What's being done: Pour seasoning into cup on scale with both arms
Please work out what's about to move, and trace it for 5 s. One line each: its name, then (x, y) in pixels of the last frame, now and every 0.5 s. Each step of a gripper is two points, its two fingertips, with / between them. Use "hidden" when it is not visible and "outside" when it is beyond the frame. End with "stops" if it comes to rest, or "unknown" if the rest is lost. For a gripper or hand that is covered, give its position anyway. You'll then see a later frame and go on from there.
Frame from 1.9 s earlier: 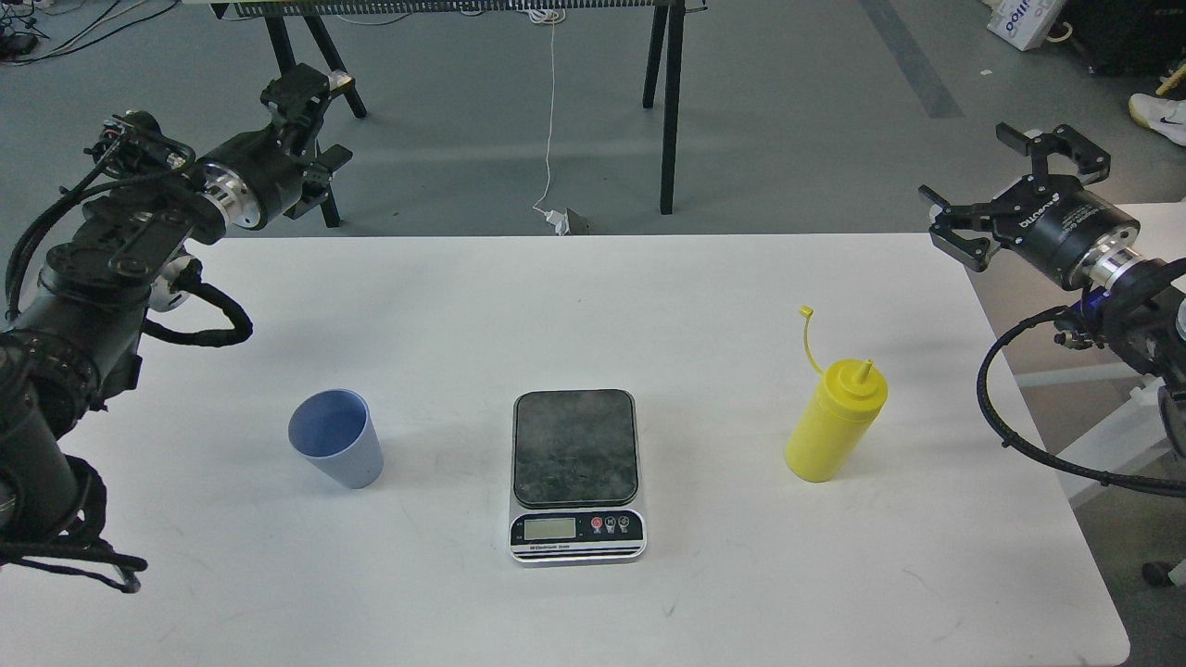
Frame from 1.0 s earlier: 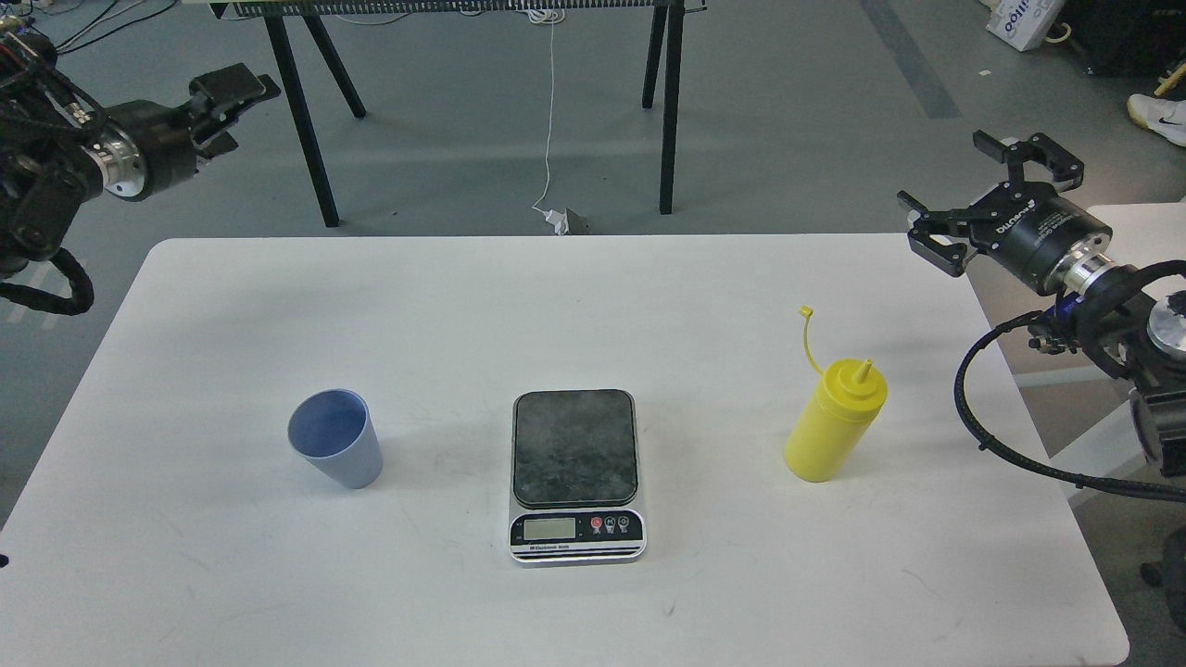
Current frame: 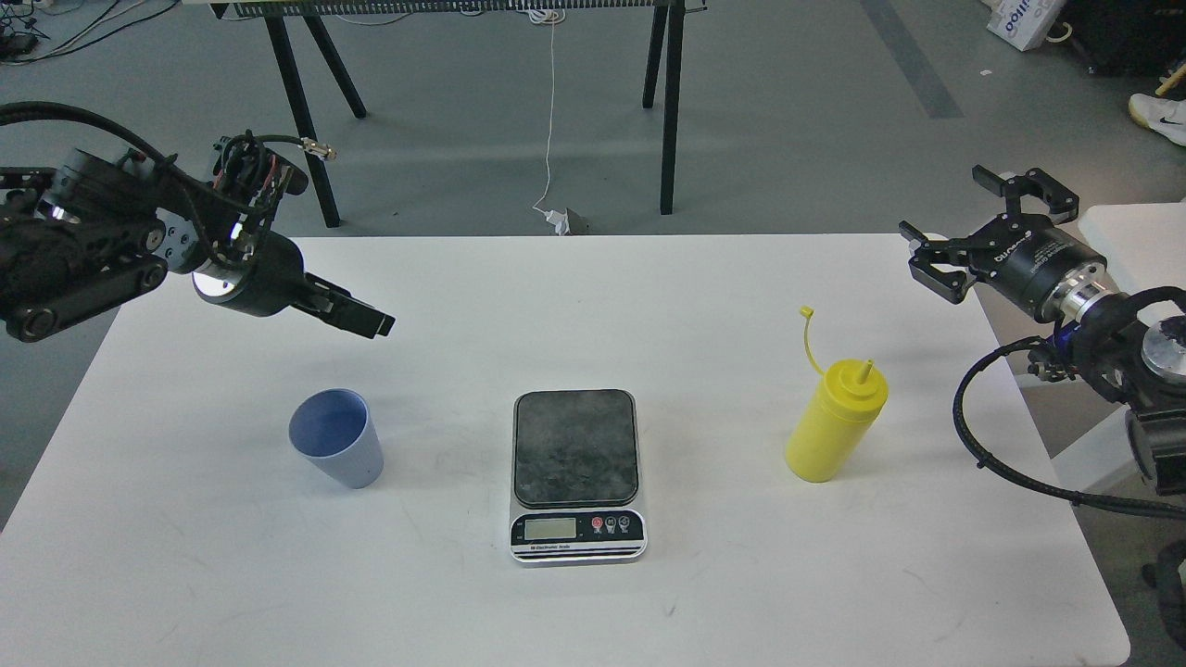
blue plastic cup: (337, 439) (337, 439) (337, 439) (337, 439) (337, 439) (339, 398) (487, 317) (579, 379) (569, 416) (561, 419) (566, 410)
robot's left gripper: (385, 328)/(330, 296) (317, 399)/(264, 360) (322, 423)/(270, 386) (337, 431)/(291, 402) (338, 433)/(317, 421) (316, 415)/(316, 415) (480, 229)/(480, 229) (564, 369)/(564, 369) (554, 396)/(554, 396) (551, 406)/(539, 393) (575, 380)/(531, 351)
robot's right gripper: (976, 170)/(908, 219) (975, 180)/(908, 229) (975, 183)/(907, 231) (975, 190)/(908, 238) (975, 199)/(909, 246) (975, 205)/(909, 251) (978, 206)/(911, 252) (977, 205)/(910, 251) (977, 212)/(910, 258) stops

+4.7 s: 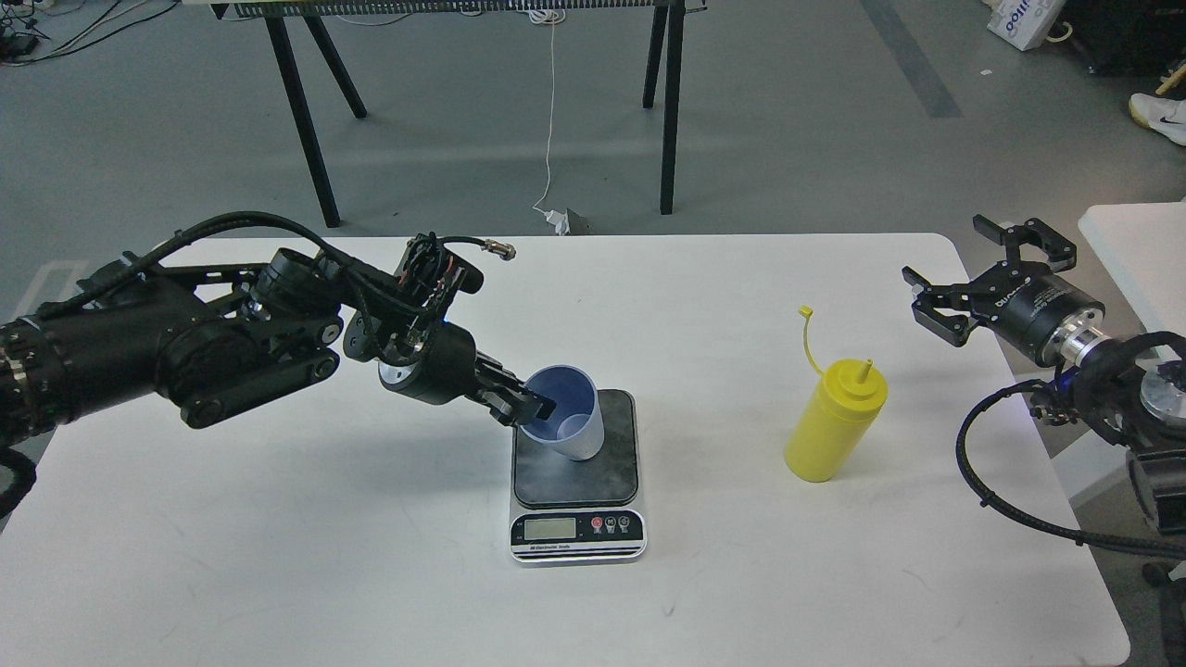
blue plastic cup: (561, 413) (569, 408) (576, 404) stops
yellow squeeze bottle: (836, 421) (836, 421) (836, 421) (836, 421) (836, 421) (836, 421) (836, 421) (836, 420) (835, 412) (804, 347) (726, 267)
robot's left gripper: (552, 414)/(530, 392) (566, 353)/(520, 329) outside/(339, 49) outside/(281, 67) (249, 8)/(283, 89) (254, 17)/(286, 97) (255, 27)/(286, 106) (256, 37)/(287, 115) (257, 46)/(287, 123) (258, 48)/(290, 124) (205, 96)/(250, 167)
robot's right gripper: (977, 220)/(911, 265) (969, 220)/(904, 267) (1082, 145)/(998, 209) (1038, 404)/(971, 435) (943, 441)/(882, 473) (901, 439)/(843, 472) (876, 433)/(819, 467) (857, 418)/(801, 452) (805, 419)/(799, 424) (832, 205)/(830, 207) (696, 86)/(696, 89)

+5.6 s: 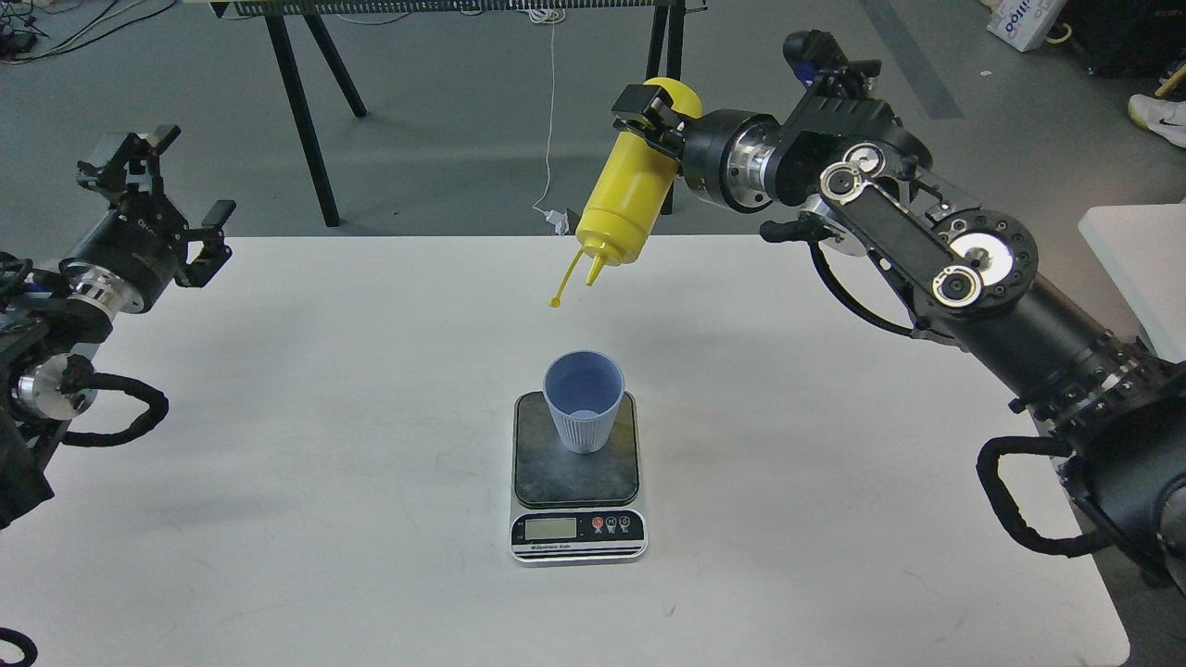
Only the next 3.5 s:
yellow squeeze bottle: (636, 174) (618, 204) (607, 228) (599, 139) (810, 82) (884, 262) (855, 401) (833, 415)
robot's left gripper: (173, 137)/(223, 204) (175, 157)/(223, 223) (175, 161)/(223, 226) (167, 171)/(213, 236) (107, 156)/(155, 225) (139, 158)/(183, 226) (159, 167)/(201, 235) (162, 168)/(204, 235)
robot's right gripper: (632, 130)/(634, 132) (603, 164)/(605, 165) (597, 181)/(600, 183) (605, 93)/(607, 96) outside (868, 341)/(863, 343) (834, 397)/(809, 412) (849, 410)/(792, 445)

